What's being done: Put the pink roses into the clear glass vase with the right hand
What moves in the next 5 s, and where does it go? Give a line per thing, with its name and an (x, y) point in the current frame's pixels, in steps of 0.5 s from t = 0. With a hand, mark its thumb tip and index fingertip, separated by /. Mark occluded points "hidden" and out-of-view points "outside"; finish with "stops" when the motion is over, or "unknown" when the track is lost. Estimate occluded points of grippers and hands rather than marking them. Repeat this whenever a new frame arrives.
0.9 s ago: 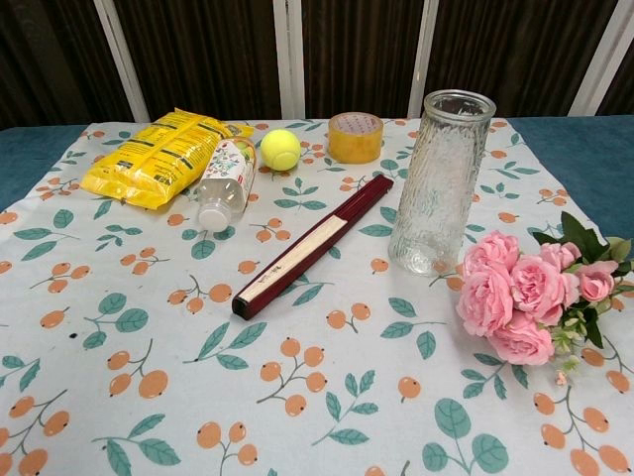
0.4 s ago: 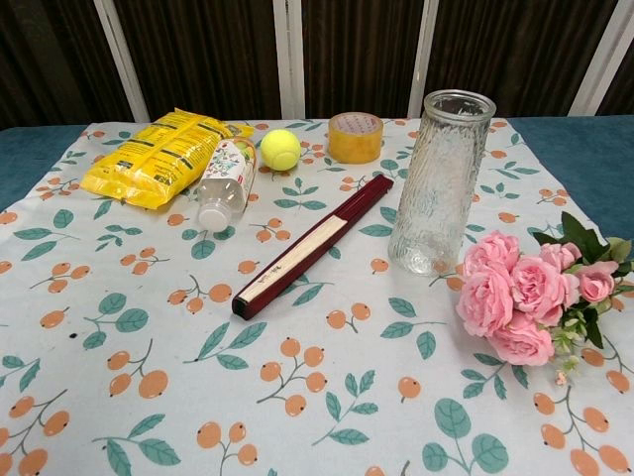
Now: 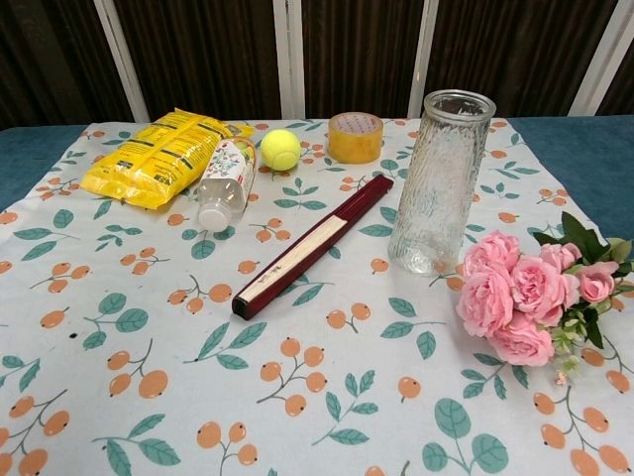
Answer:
pink rose bouquet: (548, 296) (548, 296) (548, 296) (561, 293) (598, 137) hidden hidden (512, 13) (506, 15) (507, 32) (491, 56)
robot hand with orange fingertips: outside outside (594, 342)/(530, 227) (578, 326)/(550, 258) outside outside outside outside outside outside (472, 7)/(474, 3)

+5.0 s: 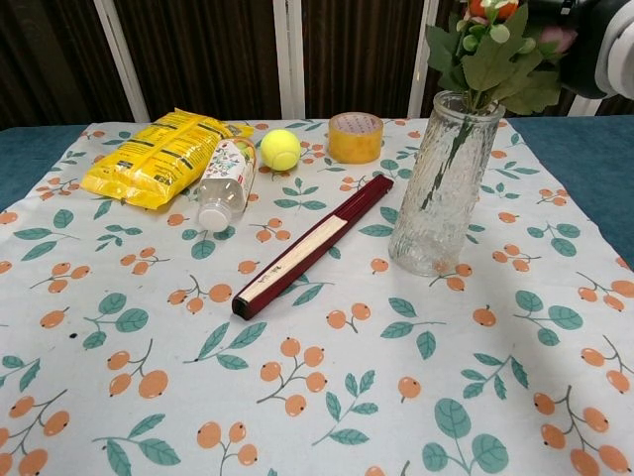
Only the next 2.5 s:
pink rose bouquet: (491, 56) (475, 59) (474, 61) (460, 65) stops
robot hand with orange fingertips: (472, 7)/(474, 3) (449, 7)/(453, 3) (445, 32)/(448, 22) (454, 85)/(453, 64) (539, 123)/(542, 65) outside

